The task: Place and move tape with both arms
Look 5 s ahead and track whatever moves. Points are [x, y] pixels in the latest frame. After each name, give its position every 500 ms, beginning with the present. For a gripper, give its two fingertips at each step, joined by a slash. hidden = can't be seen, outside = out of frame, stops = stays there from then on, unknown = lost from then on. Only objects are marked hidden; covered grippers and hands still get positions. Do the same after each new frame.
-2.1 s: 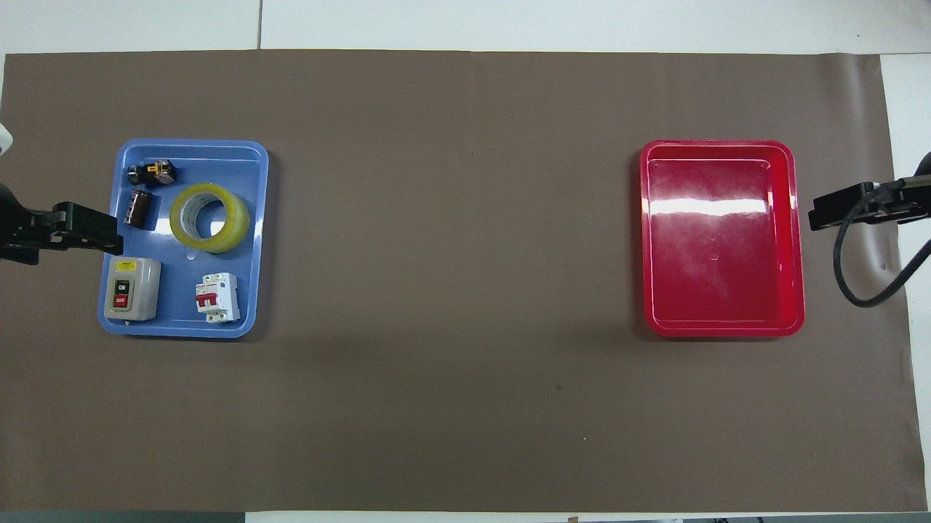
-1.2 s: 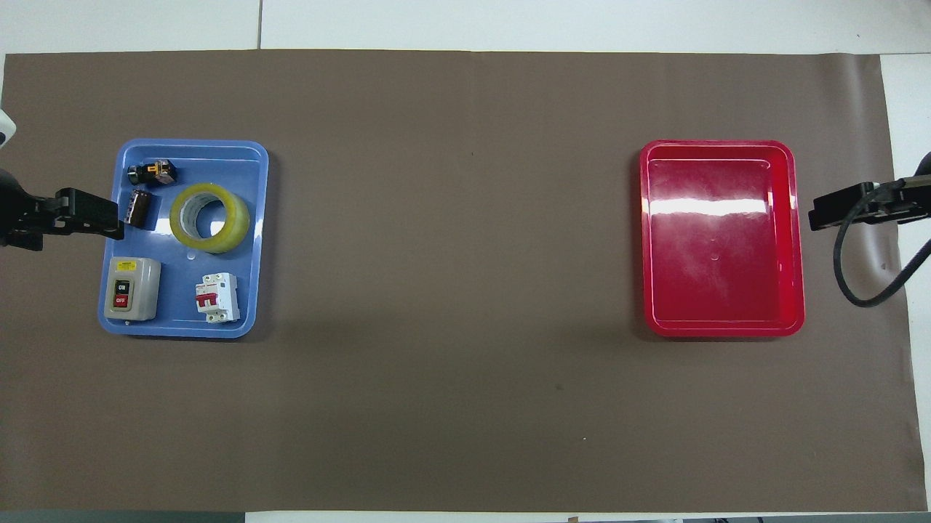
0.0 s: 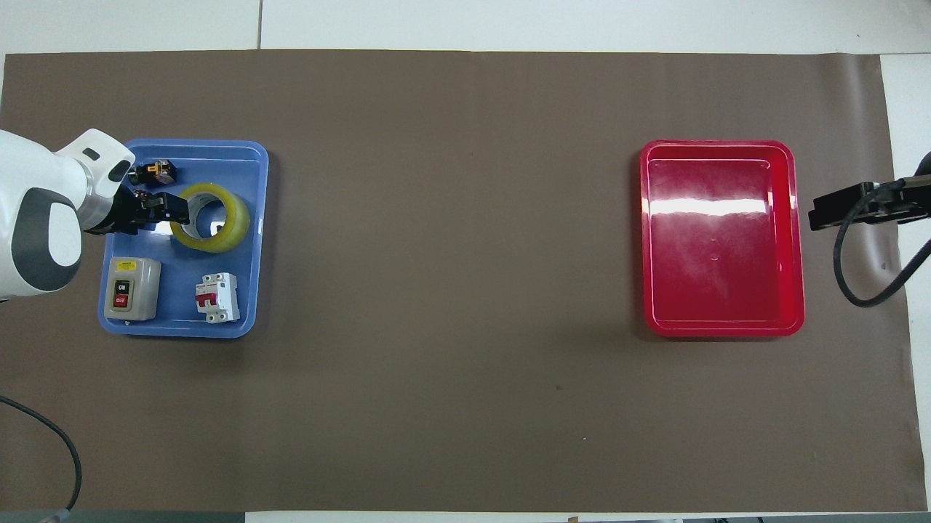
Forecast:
yellow tape roll: [209, 218] [209, 218] [204, 210] [294, 209] [438, 216] [457, 225] stops
robot's left gripper: [182, 216]/[133, 226] [202, 220]/[157, 230] [183, 222]/[172, 225] [278, 191]/[265, 196] [436, 221]/[425, 226] [441, 232]/[429, 238] [380, 182]/[330, 211] [183, 201]/[113, 223] [113, 258]/[37, 274] stops
robot's right gripper: [900, 213]/[817, 220] [900, 213]/[817, 220] [900, 213]/[817, 220] [900, 213]/[817, 220] [899, 214]/[817, 220] [880, 221]/[800, 228] [760, 201]/[690, 212] [600, 202]/[540, 210] [514, 198]/[462, 207] [504, 216]/[456, 233] [502, 215]/[462, 233]

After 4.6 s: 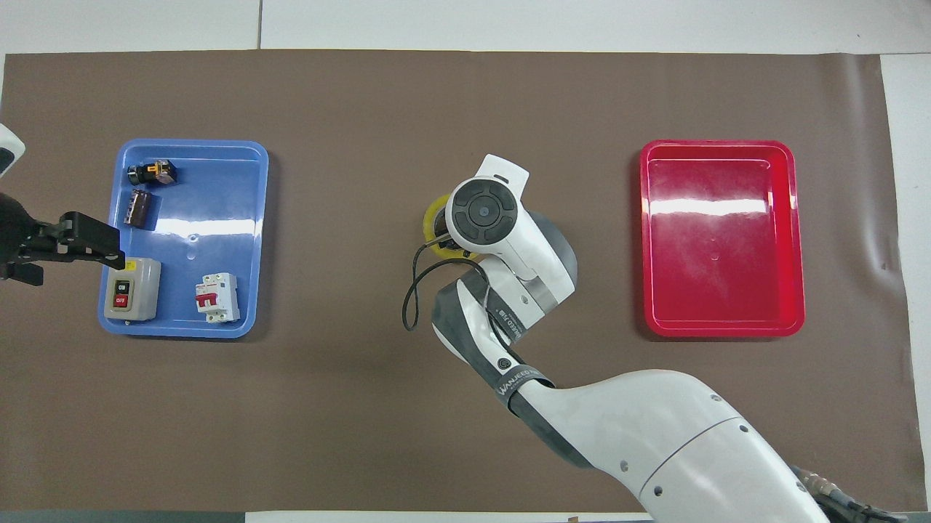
yellow tape roll: [457, 228] [456, 230] [517, 209] [667, 206] [727, 228] [730, 246] stops
robot's left gripper: [115, 259]/[37, 275] [114, 260]/[35, 275] [113, 260]/[34, 275] [114, 241]/[35, 256] stops
robot's right gripper: [504, 218]/[458, 235] [497, 218]/[467, 232] [524, 214]/[513, 218] [722, 188]/[708, 194] [769, 215]/[758, 222] [756, 229]/[745, 235] [751, 230]/[741, 236] [772, 206]/[735, 223] [843, 169]/[778, 179] outside/[856, 209] outside/[853, 228]

